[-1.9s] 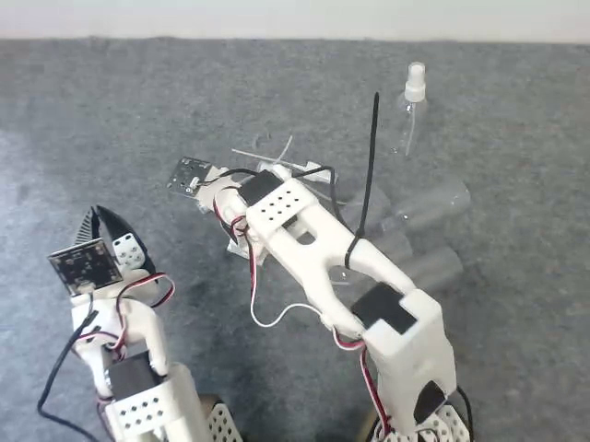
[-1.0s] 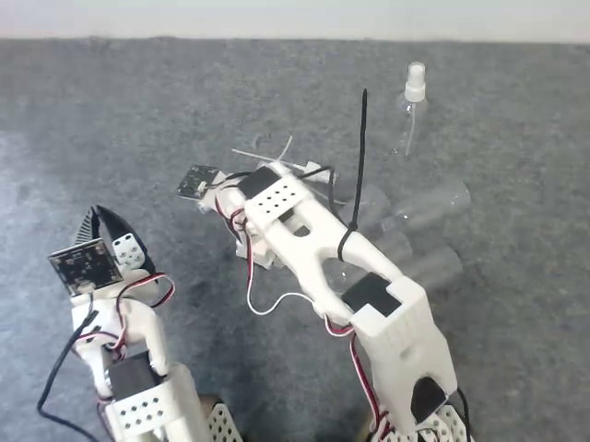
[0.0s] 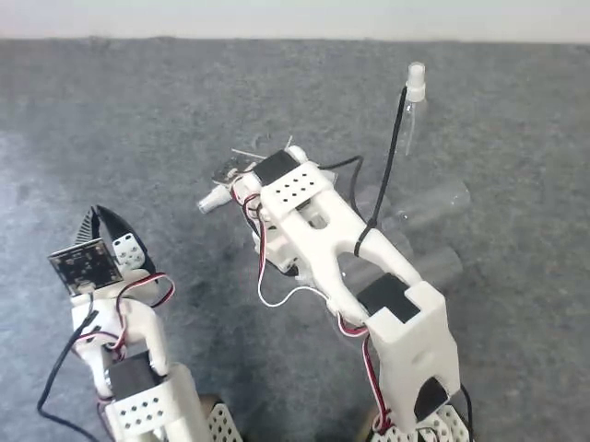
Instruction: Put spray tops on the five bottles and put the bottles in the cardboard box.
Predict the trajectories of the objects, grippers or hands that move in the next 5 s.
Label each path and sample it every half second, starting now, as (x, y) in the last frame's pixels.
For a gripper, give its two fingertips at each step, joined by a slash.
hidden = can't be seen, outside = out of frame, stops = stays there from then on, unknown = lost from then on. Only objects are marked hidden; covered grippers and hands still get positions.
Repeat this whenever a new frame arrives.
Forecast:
white spray top with tube: (309, 276) (309, 276) (309, 276) (309, 276) (309, 276) hidden hidden hidden (312, 269) (320, 271) (335, 275)
clear plastic bottle: (357, 221) (354, 220) (351, 218) (347, 216) (343, 215) (345, 215) (348, 216) (348, 216) (348, 216) hidden hidden
right gripper: (312, 254)/(293, 274) (311, 255)/(293, 275) (311, 256)/(292, 275) (311, 257)/(293, 276) (312, 262)/(294, 286) (313, 269)/(294, 298) (307, 272)/(292, 294) (301, 277)/(290, 294) (303, 268)/(293, 283) (313, 254)/(303, 266) (326, 243)/(316, 254)

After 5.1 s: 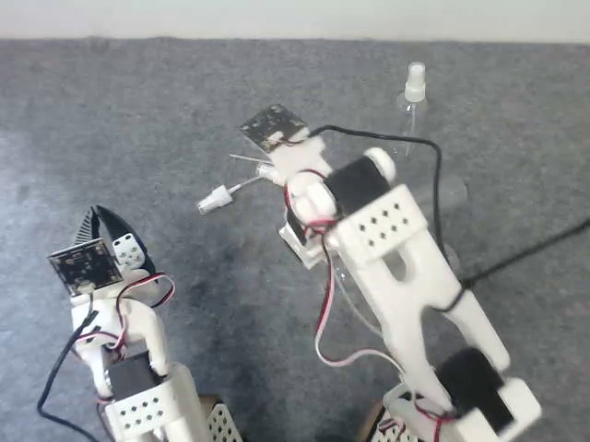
white spray top with tube: (337, 276) (364, 259) (390, 242) (418, 226) (447, 210) (469, 200) (483, 196) (489, 195) (508, 196) (525, 199) (533, 202)
left gripper: (92, 206)/(97, 205) (92, 206)/(97, 205) (92, 206)/(97, 205) (120, 206)/(127, 205) (167, 204)/(179, 204) (214, 214)/(231, 220) (260, 241)/(287, 260) (278, 250)/(309, 273) (286, 245)/(316, 268) (304, 251)/(334, 276) (324, 265)/(355, 293)
right gripper: (328, 241)/(318, 251) (366, 232)/(349, 236) (404, 222)/(380, 221) (436, 211)/(412, 206) (462, 199)/(444, 192) (485, 192)/(470, 182) (500, 190)/(487, 179) (507, 188)/(494, 177) (525, 191)/(513, 179) (542, 194)/(530, 182) (550, 197)/(538, 185)

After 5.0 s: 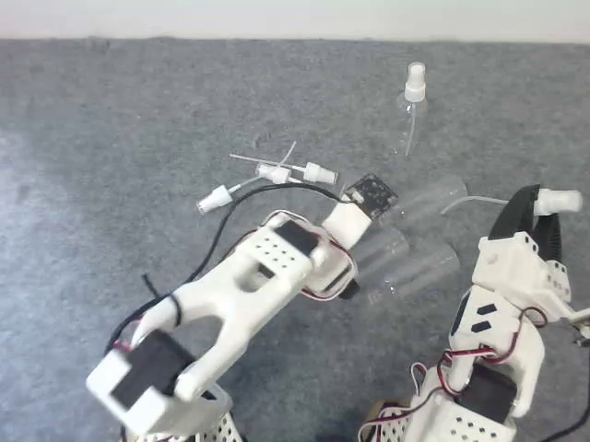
clear plastic bottle: (367, 259) (361, 259) (356, 260) (352, 261) (352, 261) (351, 260) (336, 257) (299, 251) (262, 246) (242, 256) (235, 268)
left gripper: (324, 265)/(355, 293) (304, 262)/(334, 289) (284, 260)/(312, 284) (257, 256)/(286, 280) (263, 259)/(295, 283) (311, 268)/(341, 294) (301, 264)/(326, 293) (264, 252)/(280, 282) (227, 240)/(234, 271) (212, 232)/(217, 266) (205, 220)/(226, 249)

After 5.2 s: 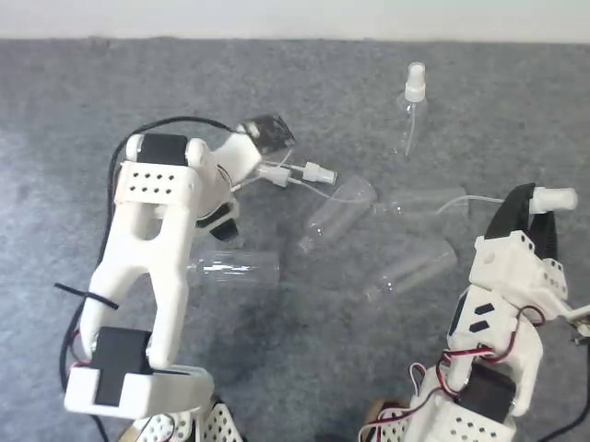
white spray top with tube: (232, 187) (232, 187) (232, 187) (232, 187) (232, 187) (232, 187) (232, 187) (223, 181) (218, 173) stops
clear plastic bottle: (235, 268) (235, 268) (235, 268) (235, 268) (239, 273) (242, 274) (244, 257) (243, 230) stops
left gripper: (201, 214)/(232, 239) (202, 222)/(245, 232) (209, 255)/(261, 243) (206, 284)/(277, 230) (205, 290)/(272, 232) (207, 289)/(259, 243) (213, 261)/(258, 239) (215, 235)/(272, 233) (216, 227)/(286, 232) (218, 234)/(292, 233) (219, 242)/(296, 233)

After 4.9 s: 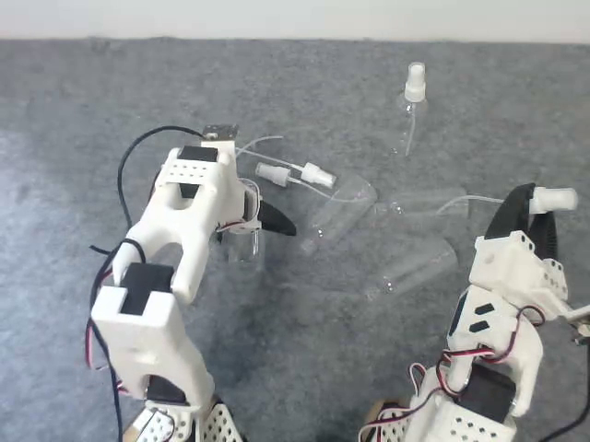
clear plastic bottle: (247, 229) (247, 229) (243, 229) (237, 226) (242, 225) (250, 233) (251, 235) (251, 235) (243, 230) (238, 226) (234, 221)
left gripper: (219, 241)/(296, 233) (219, 243)/(296, 232) (219, 243)/(283, 234) (218, 233)/(263, 232) (222, 227)/(268, 228) (227, 227)/(291, 228) (226, 224)/(294, 225) (228, 222)/(294, 223) (227, 220)/(271, 221) (222, 217)/(262, 219) (217, 209)/(259, 212)

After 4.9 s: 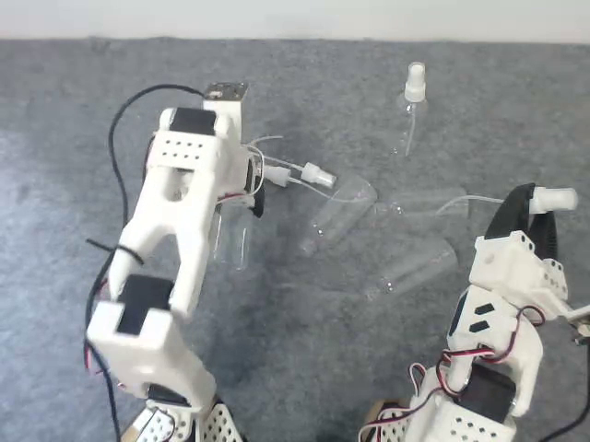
white spray top with tube: (528, 200) (528, 200) (522, 198) (515, 196) (512, 194) (512, 194) (512, 194) (512, 194) (507, 193) (502, 192) (501, 192)
clear plastic bottle: (234, 224) (234, 210) (241, 196) (247, 183) (252, 178) (254, 185) (256, 192) stops
left gripper: (218, 214)/(259, 216) (214, 192)/(257, 195) (221, 180)/(265, 181) (227, 169)/(274, 167) (233, 163)/(280, 161) (236, 164)/(285, 167) (240, 165)/(290, 174) (234, 177)/(286, 186) (223, 181)/(278, 190) (202, 176)/(229, 180) (187, 164)/(194, 164)
right gripper: (546, 195)/(534, 183) (546, 195)/(534, 183) (539, 193)/(527, 181) (533, 190)/(520, 179) (529, 189)/(516, 178) (529, 189)/(516, 178) (529, 189)/(516, 178) (529, 189)/(516, 178) (525, 187)/(512, 176) (520, 185)/(507, 175) (518, 185)/(505, 175)

